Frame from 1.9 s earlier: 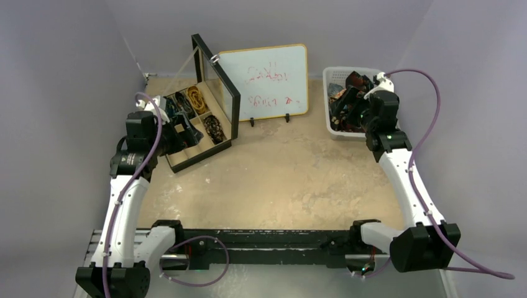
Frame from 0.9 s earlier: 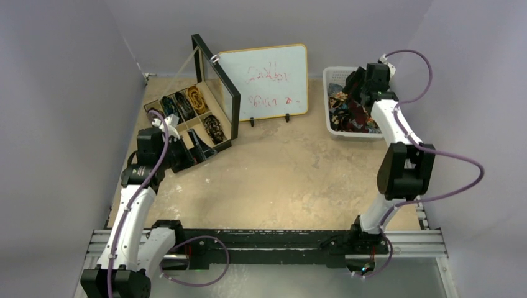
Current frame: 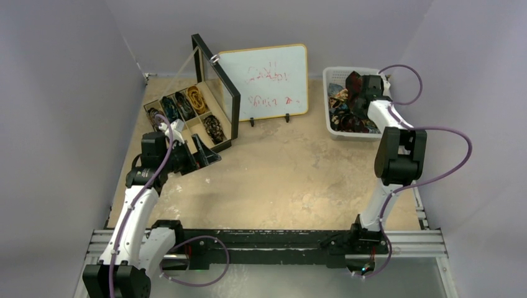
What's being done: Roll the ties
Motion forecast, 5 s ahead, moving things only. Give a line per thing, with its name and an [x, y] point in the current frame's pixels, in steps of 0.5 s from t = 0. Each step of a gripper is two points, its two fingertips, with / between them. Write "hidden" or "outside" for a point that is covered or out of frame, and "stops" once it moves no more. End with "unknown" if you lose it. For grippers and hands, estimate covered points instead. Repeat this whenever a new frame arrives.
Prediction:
dark red patterned tie: [355, 105] [355, 105] [355, 105] [355, 105] [355, 105] [356, 105] [363, 100] [352, 87] [287, 118] [301, 178] [307, 184]
robot's left gripper: [203, 164]/[220, 157] [204, 164]/[220, 157] [204, 165]/[220, 157] [204, 166]/[221, 158] [205, 166]/[221, 158] [205, 166]/[221, 158] [205, 166]/[222, 158] [205, 166]/[222, 158] [205, 166]/[221, 157] [217, 178]/[231, 170] [239, 197]/[256, 193]
robot's right gripper: [359, 115]/[359, 115] [364, 95]/[364, 95] [351, 103]/[358, 107] [348, 110]/[357, 114] [348, 113]/[355, 116] [358, 102]/[358, 102] [367, 77]/[367, 77] [349, 53]/[349, 53] [297, 79]/[297, 79] [311, 164]/[312, 164] [320, 150]/[337, 162]

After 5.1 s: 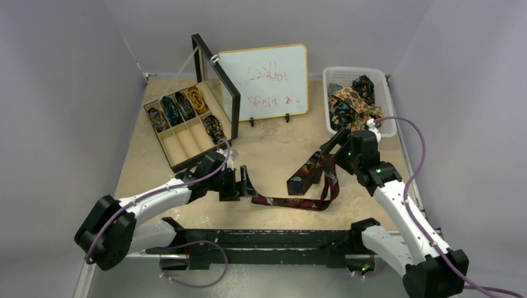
dark red patterned tie: [308, 184] [308, 184] [307, 184] [306, 184] [300, 182] [296, 180] [294, 181] [292, 181] [288, 181] stops
robot's left gripper: [241, 198]/[257, 194] [251, 198]/[259, 196] [251, 200]/[252, 199] [250, 200]/[251, 200] [243, 200]/[245, 200] [234, 197]/[235, 196] [230, 196]/[231, 195] [225, 193]/[227, 192] [217, 187]/[218, 187] stops
robot's right gripper: [322, 147]/[338, 159] [312, 144]/[329, 151] [306, 154]/[323, 161] [308, 156]/[323, 165] [309, 159]/[309, 159] [298, 126]/[311, 130] [289, 146]/[304, 139] [294, 154]/[310, 146] [292, 160]/[308, 159] [292, 165]/[310, 165] [291, 170]/[309, 167]

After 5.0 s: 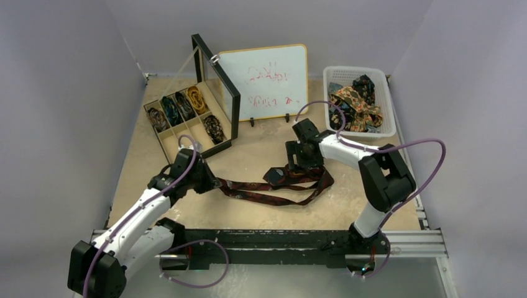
dark red patterned tie: [287, 184] [288, 184] [290, 184] [291, 184] [293, 184] [298, 190] [295, 189] [294, 189] [298, 182] [302, 177] [305, 179]
robot's left gripper: [219, 184]/[221, 184] [221, 184]/[223, 184] [224, 183]/[225, 183] [223, 182]/[224, 181] [218, 165]/[219, 165] [216, 184]/[217, 183] [212, 182]/[213, 181] [213, 179]/[214, 178] [219, 176]/[220, 176] [220, 175]/[221, 175] [211, 183]/[212, 183]
robot's right gripper: [291, 169]/[310, 167] [294, 165]/[298, 165] [311, 152]/[312, 153] [332, 149]/[333, 149] [361, 136]/[361, 137] [357, 154]/[363, 174] [348, 154]/[360, 174] [346, 164]/[353, 175] [369, 152]/[369, 152] [364, 166]/[364, 170] [373, 144]/[379, 163]

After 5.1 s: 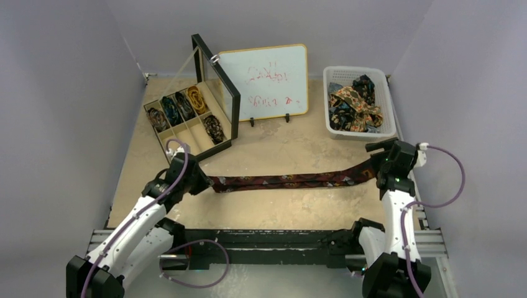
robot's left gripper: [211, 183]/[212, 182] [200, 186]/[216, 174] [202, 186]/[219, 174] [201, 190]/[217, 178] [200, 194]/[213, 183] [207, 186]/[208, 185] [206, 189]/[207, 188] [200, 191]/[202, 189] [196, 192]/[206, 181] [202, 188]/[213, 177] [202, 187]/[213, 176]
robot's right gripper: [367, 145]/[374, 162] [328, 144]/[339, 148] [280, 151]/[294, 148] [243, 179]/[251, 170] [232, 183]/[236, 179] [235, 185]/[237, 183] [239, 189]/[247, 182] [241, 188]/[248, 180] [249, 188]/[251, 186] [271, 176]/[275, 174] [269, 181]/[276, 180]

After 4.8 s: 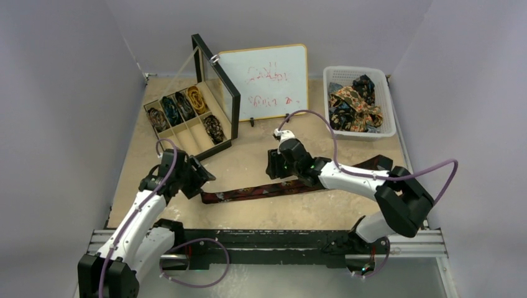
dark red patterned tie: [304, 184] [307, 184] [322, 178] [326, 177] [326, 177] [324, 177] stops
robot's left gripper: [203, 189]/[214, 178] [200, 182]/[213, 170] [208, 186]/[220, 175] [220, 179]/[229, 172] [226, 178]/[230, 176] [223, 181]/[224, 181] [220, 185]/[221, 185] [215, 186]/[222, 182] stops
robot's right gripper: [267, 171]/[277, 168] [274, 183]/[280, 184] [295, 170]/[300, 171] [280, 155]/[291, 153] [263, 171]/[271, 169] [252, 177]/[259, 174] [239, 182]/[249, 172] [244, 190]/[251, 177] [247, 190]/[249, 182] [242, 179]/[254, 161] [258, 170]/[274, 168]

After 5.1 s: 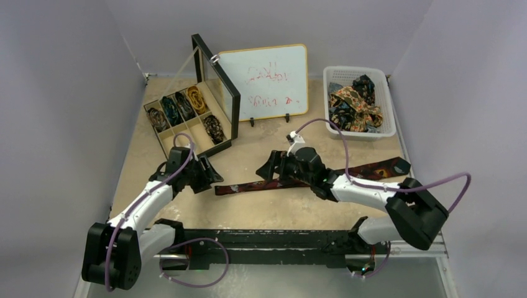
robot's left gripper: [212, 185]/[222, 179] [213, 188]/[222, 182] [213, 190]/[221, 184] [215, 190]/[221, 186] [218, 189]/[220, 187] [216, 192]/[218, 190] [217, 188]/[218, 188] [217, 183]/[218, 183] stops
robot's right gripper: [257, 171]/[273, 170] [247, 181]/[256, 182] [249, 182]/[254, 182] [245, 180]/[251, 179] [245, 187]/[248, 187] [245, 186]/[248, 186] [242, 185]/[247, 184] [236, 185]/[238, 184] [235, 186]/[236, 186] [232, 176]/[244, 170] [238, 188]/[243, 172]

